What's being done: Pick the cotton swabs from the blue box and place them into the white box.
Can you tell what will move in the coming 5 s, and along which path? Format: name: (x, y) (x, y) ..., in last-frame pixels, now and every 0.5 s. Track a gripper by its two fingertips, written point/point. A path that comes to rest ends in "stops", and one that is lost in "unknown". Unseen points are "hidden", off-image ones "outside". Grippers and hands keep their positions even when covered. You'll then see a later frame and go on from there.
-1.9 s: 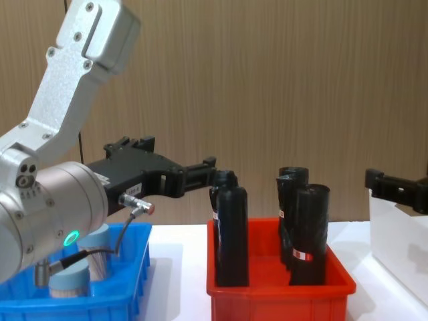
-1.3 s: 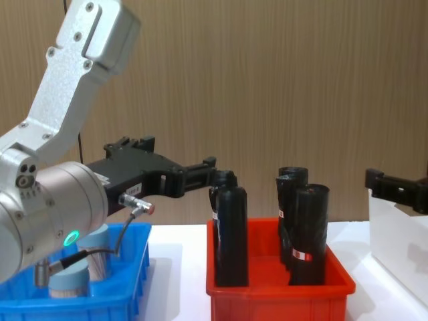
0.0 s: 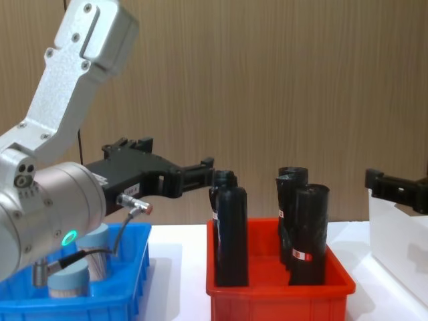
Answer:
cotton swab jar with blue lid: (69, 287) (69, 287) (69, 287) (69, 287) (69, 287) (69, 287) (69, 287) (71, 285) (75, 279) (79, 274) (110, 244)
left gripper: (148, 147)/(211, 172) (114, 167)/(172, 185) (82, 192)/(138, 202) (62, 212)/(117, 216) (59, 225)/(113, 229) (56, 237)/(109, 241) (55, 247)/(104, 251) (57, 251)/(102, 255) (67, 248)/(103, 251) (76, 244)/(104, 246) (107, 215)/(132, 216)

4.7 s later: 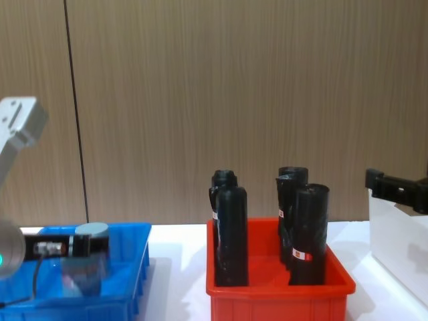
cotton swab jar with blue lid: (81, 272) (129, 226) (177, 180) (228, 148) (269, 138) (282, 135) (286, 134) (290, 133) stops
left gripper: (80, 243)/(105, 245) (126, 196)/(151, 196) (172, 149)/(197, 148) (223, 115)/(246, 112) (266, 105)/(289, 101) (280, 102)/(304, 97) (283, 101)/(307, 96) (287, 100)/(311, 95) stops
right gripper: (369, 179)/(427, 171) (369, 179)/(427, 171) (369, 179)/(427, 171) (369, 179)/(427, 171) (369, 179)/(427, 171) (363, 178)/(420, 169) (348, 176)/(403, 165) (332, 173)/(385, 161) (318, 168)/(369, 157) (305, 161)/(354, 152) (292, 154)/(338, 147)

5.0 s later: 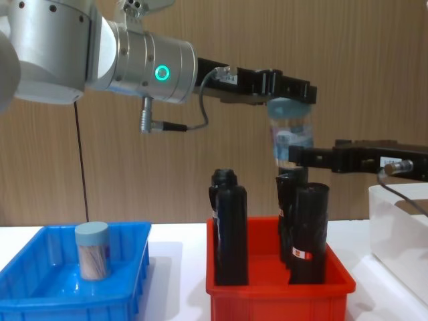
left gripper: (288, 100)/(313, 95) (288, 100)/(313, 95) (288, 100)/(313, 95) (288, 100)/(313, 95) (288, 100)/(313, 95) (288, 100)/(313, 95) (288, 100)/(313, 95) (288, 100)/(313, 95) (288, 100)/(312, 95) (279, 100)/(316, 94) (270, 100)/(319, 94)
right gripper: (292, 154)/(338, 147) (285, 152)/(329, 145) (278, 150)/(320, 143) (274, 150)/(316, 142) (271, 151)/(315, 141) (268, 152)/(313, 142) (263, 154)/(309, 143) (262, 150)/(307, 143) (264, 148)/(296, 143) (266, 146)/(294, 142) (269, 145)/(295, 140)

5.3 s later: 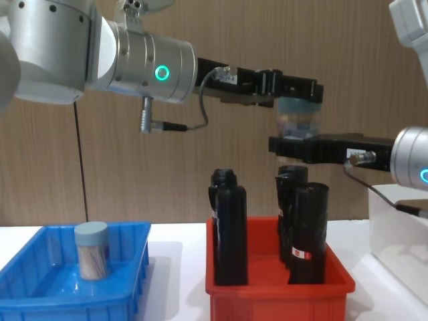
cotton swab jar with blue lid: (298, 130) (332, 130) (396, 141) hidden hidden hidden hidden hidden hidden hidden hidden
right gripper: (272, 145)/(299, 140) (305, 148)/(332, 144) (375, 160)/(400, 155) outside outside outside outside outside outside outside outside

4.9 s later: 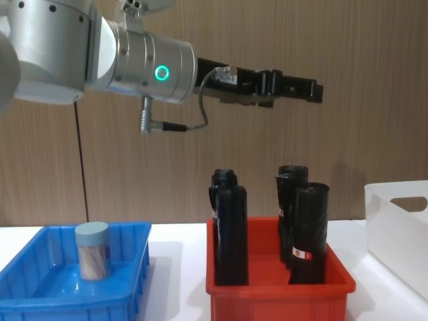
left gripper: (270, 100)/(319, 94) (240, 114)/(291, 117) (210, 129)/(263, 141) (181, 144)/(235, 165) (154, 146)/(215, 171) stops
right gripper: outside outside outside (370, 179)/(427, 171) (369, 179)/(427, 171) (369, 179)/(427, 171) (369, 179)/(427, 171) (369, 179)/(427, 171) (367, 181)/(423, 171) (361, 183)/(411, 174) (344, 184)/(385, 177)

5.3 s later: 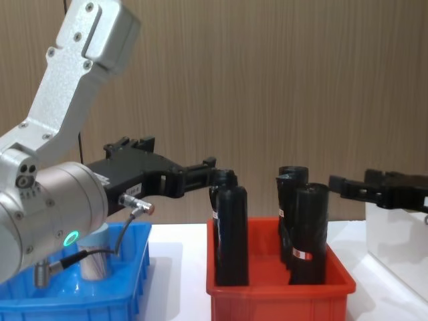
black garbage bag roll: (310, 239) (310, 239) (310, 239) (310, 239) (310, 239) (310, 239) (308, 235) (304, 214) (315, 171) (349, 127) (401, 114)
right gripper: (332, 184)/(368, 177) (319, 185)/(353, 179) (306, 187)/(338, 181) (295, 189)/(326, 183) (293, 196)/(323, 189) (291, 200)/(318, 192) (288, 197)/(311, 190) (286, 174)/(309, 168) (299, 128)/(323, 122) (331, 81)/(356, 77) (386, 68)/(411, 66)

